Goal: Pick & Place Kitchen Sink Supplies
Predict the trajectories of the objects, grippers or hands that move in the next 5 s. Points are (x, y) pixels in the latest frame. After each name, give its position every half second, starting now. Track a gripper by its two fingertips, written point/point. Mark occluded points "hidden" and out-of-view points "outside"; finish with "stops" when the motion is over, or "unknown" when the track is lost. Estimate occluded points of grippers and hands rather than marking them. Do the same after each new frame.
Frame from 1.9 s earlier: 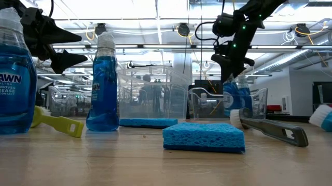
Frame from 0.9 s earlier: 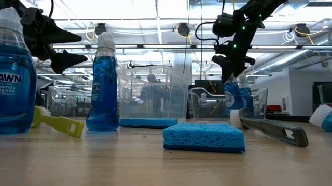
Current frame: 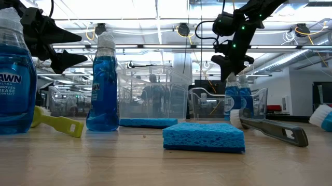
robot's left gripper: (89, 58)/(82, 39) (89, 58)/(82, 39) (89, 58)/(82, 38) (88, 59)/(82, 38) (88, 59)/(82, 38) (88, 59)/(82, 38) (89, 54)/(82, 30) (86, 36)/(77, 12) (82, 35)/(74, 9) (57, 21)/outside (31, 26)/outside
robot's right gripper: (223, 81)/(228, 80) (220, 65)/(225, 65) (213, 39)/(218, 43) (218, 38)/(221, 42) (234, 37)/(236, 43) (241, 29)/(242, 38) (244, 41)/(244, 49) (245, 40)/(244, 50) (246, 37)/(244, 46) stops

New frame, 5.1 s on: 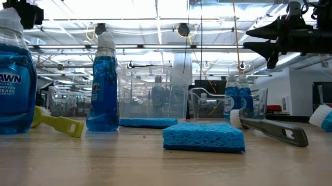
robot's left gripper: (31, 30)/outside (27, 32)/outside (22, 32)/outside (27, 41)/(5, 7) (29, 48)/(8, 16) (29, 48)/(7, 16) (31, 48)/(6, 16) (31, 48)/(4, 17) (31, 49)/(4, 19) (32, 58)/(6, 35) (29, 58)/(7, 40)

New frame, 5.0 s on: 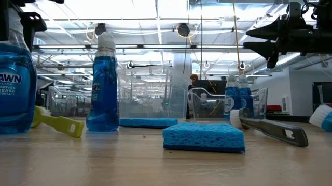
blue dish soap bottle: (9, 76) (7, 76) (9, 54) (34, 11) (94, 1) (148, 0) (169, 0) (185, 6) (202, 17) (208, 26) (207, 34)
robot's left gripper: (29, 58)/(7, 40) (20, 54)/(8, 44) (10, 37)/outside outside outside outside outside outside outside (196, 9)/(200, 3) (195, 15)/(199, 9)
robot's right gripper: (246, 38)/(244, 47) (246, 38)/(244, 47) (246, 38)/(244, 47) (246, 38)/(244, 47) (246, 38)/(244, 47) (246, 38)/(244, 47) (246, 38)/(244, 47) (246, 37)/(244, 47) (249, 9)/(244, 20) (237, 7)/(234, 16) (231, 2)/(224, 15)

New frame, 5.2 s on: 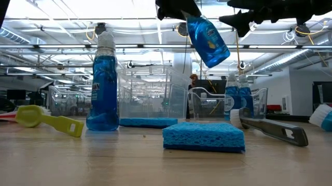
blue dish soap bottle: (206, 38) (209, 41) (214, 46) (219, 47) (221, 45) (223, 44) (224, 43) (223, 45) (217, 49) (210, 38) (209, 38)
robot's left gripper: (196, 19)/(199, 14) (197, 21)/(200, 16) (206, 25)/(210, 20) (207, 24)/(211, 19) (209, 24)/(213, 20) (210, 23)/(214, 18) (211, 23)/(214, 17) (201, 24)/(212, 15) (185, 15)/(197, 9) (174, 28)/(186, 23) (162, 34)/(173, 28)
robot's right gripper: (228, 4)/(220, 18) (221, 12)/(213, 27) (220, 16)/(211, 32) (219, 24)/(211, 40) (217, 24)/(209, 41) (216, 27)/(211, 39) (217, 27)/(213, 35) (216, 29)/(212, 37) (209, 36)/(208, 42) (204, 31)/(206, 35) (205, 25)/(208, 29)

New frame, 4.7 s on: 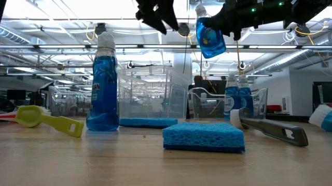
blue dish soap bottle: (209, 33) (209, 42) (209, 51) (210, 60) (210, 66) (210, 73) (214, 76) (215, 82) (213, 85) stops
robot's left gripper: (166, 34)/(177, 30) (159, 32)/(168, 25) (146, 28)/(152, 21) (143, 28)/(145, 18) (115, 26)/(117, 13) (105, 33)/(106, 19) stops
robot's right gripper: (204, 24)/(206, 28) (209, 31)/(213, 34) (205, 40)/(210, 43) (205, 54)/(210, 56) (205, 63)/(210, 65) (205, 65)/(210, 67) (209, 68)/(215, 69) (209, 75)/(214, 76) (208, 79)/(213, 80) stops

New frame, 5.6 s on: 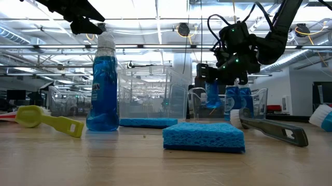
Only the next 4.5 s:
blue dish soap bottle: (212, 87) (212, 89) (213, 96) (214, 100) (215, 100) (216, 99) (217, 99) stops
robot's right gripper: (206, 81)/(215, 82) (206, 81)/(215, 82) (206, 81)/(215, 82) (206, 81)/(215, 82) (208, 75)/(215, 75) (211, 76)/(216, 76) (213, 76)/(217, 75) (213, 76)/(218, 75) (212, 73)/(219, 72) (214, 62)/(221, 60)

